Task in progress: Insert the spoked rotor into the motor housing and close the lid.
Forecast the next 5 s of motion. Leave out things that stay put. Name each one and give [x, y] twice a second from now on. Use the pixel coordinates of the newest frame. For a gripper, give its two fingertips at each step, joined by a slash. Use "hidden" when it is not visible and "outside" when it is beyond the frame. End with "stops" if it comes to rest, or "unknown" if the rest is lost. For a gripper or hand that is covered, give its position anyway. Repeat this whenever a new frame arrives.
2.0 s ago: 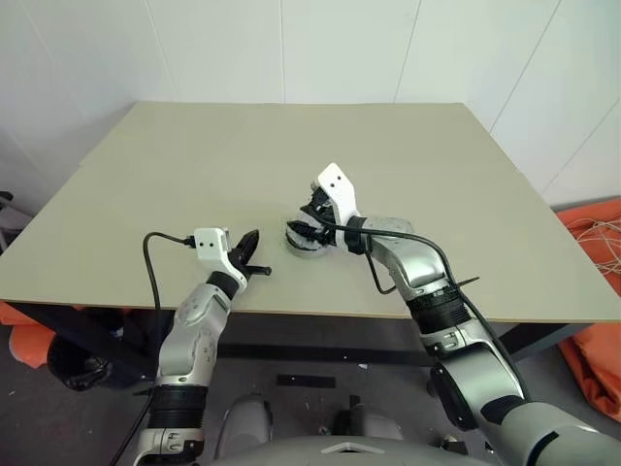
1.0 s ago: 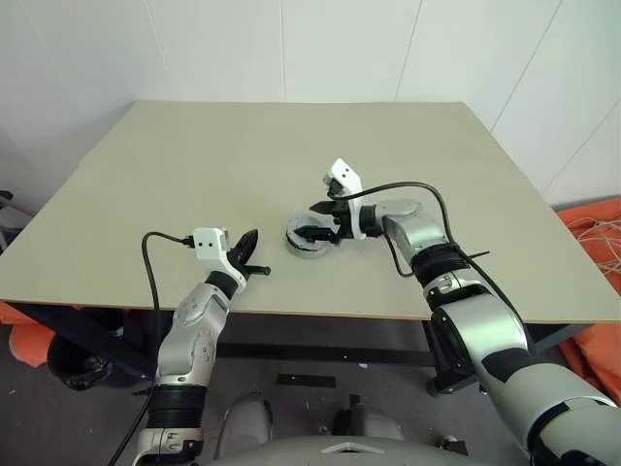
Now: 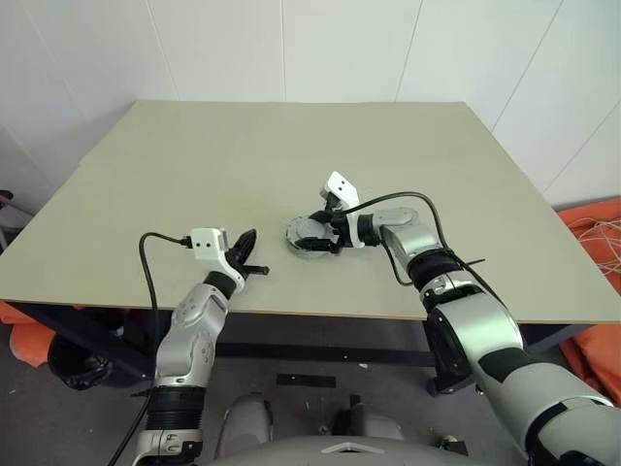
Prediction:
left gripper: [255, 229]/[254, 238] [253, 227]/[252, 237] [253, 228]/[252, 237] [254, 229]/[253, 238] [255, 229]/[254, 238] [256, 229]/[255, 238] [256, 229]/[255, 238] [255, 219]/[254, 228] [281, 217]/[277, 226] [296, 227]/[290, 236] [298, 226]/[293, 236]

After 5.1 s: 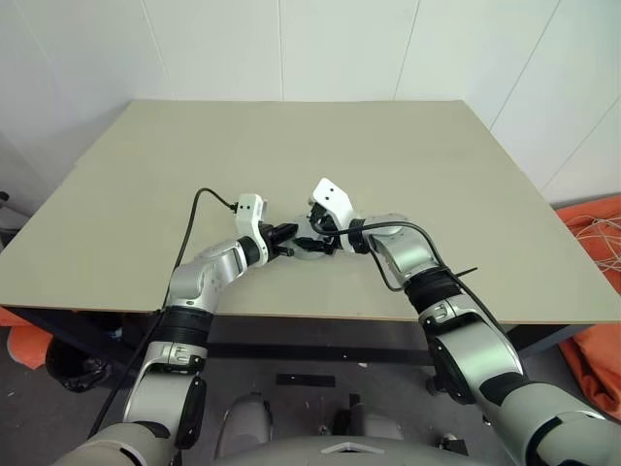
left gripper: [298, 225]/[293, 235] [302, 226]/[297, 235] [306, 226]/[301, 236] [308, 226]/[302, 236] [309, 226]/[303, 236] [310, 226]/[305, 236] [311, 226]/[305, 236] [312, 227]/[305, 237] [312, 227]/[305, 237] [310, 223]/[305, 235] [311, 222]/[305, 234]
right gripper: [293, 240]/[308, 217] [291, 242]/[308, 217] [291, 243]/[311, 215] [306, 236]/[326, 210] [329, 224]/[353, 212] [320, 225]/[347, 231] [313, 231]/[339, 244] [310, 228]/[334, 244] [312, 226]/[331, 244] [318, 231]/[326, 241] [318, 231]/[325, 241]

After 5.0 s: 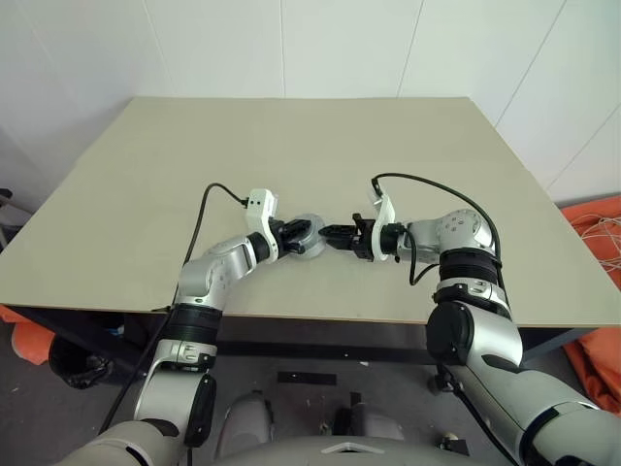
grey round motor lid: [306, 231] [306, 231] [305, 231] [300, 230] [300, 230] [301, 229] [296, 222] [295, 215] [279, 195] [272, 181] [267, 184]
grey cylindrical motor housing: [306, 238] [306, 238] [305, 238] [300, 237] [300, 237] [301, 237] [296, 231] [295, 223] [280, 204] [273, 191] [268, 193]
left gripper: [311, 222]/[305, 234] [311, 222]/[305, 234] [310, 222]/[304, 233] [306, 218]/[300, 231] [307, 218]/[300, 231] [311, 214]/[304, 227] [307, 199]/[299, 216] [263, 209]/[256, 232] [247, 212]/[250, 234] [249, 200]/[256, 225] [251, 186]/[260, 211]
right gripper: [318, 231]/[325, 241] [310, 223]/[325, 241] [307, 220]/[325, 242] [310, 228]/[319, 239] [311, 229]/[320, 239] [311, 229]/[320, 240] [308, 223]/[316, 234] [310, 215]/[317, 225] [297, 195]/[304, 208] [291, 183]/[299, 197] [287, 186]/[295, 200]

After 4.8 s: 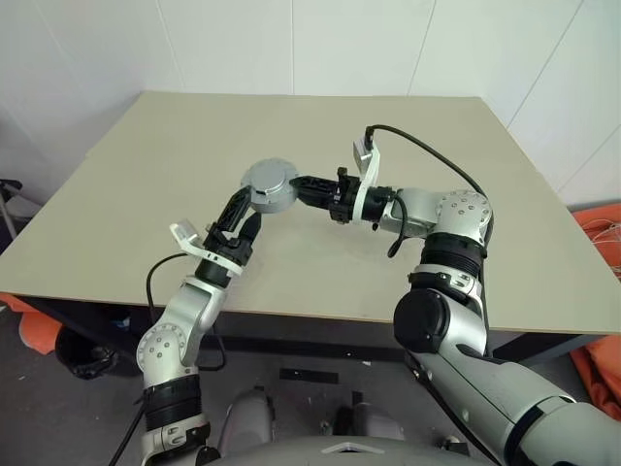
grey round motor lid: [270, 180] [264, 191] [262, 193] [258, 198] [202, 203] [178, 215] [177, 228] [180, 233] stops
grey cylindrical motor housing: [271, 189] [265, 200] [263, 202] [259, 207] [203, 212] [179, 222] [178, 234] [181, 239] stops
left gripper: [249, 186]/[260, 213] [254, 185]/[259, 209] [256, 186]/[259, 207] [252, 191]/[254, 212] [198, 195]/[202, 216] [172, 206]/[177, 224] [171, 216]/[176, 234] [168, 223]/[173, 243] [202, 212]/[201, 235] [219, 203]/[213, 218] [238, 221]/[236, 232]
right gripper: [289, 182]/[297, 196] [283, 193]/[292, 207] [281, 195]/[290, 209] [310, 193]/[324, 217] [312, 212]/[328, 234] [312, 213]/[329, 235] [312, 211]/[329, 233] [312, 211]/[327, 234] [310, 213]/[325, 234] [332, 226]/[339, 235] [369, 217]/[374, 231]

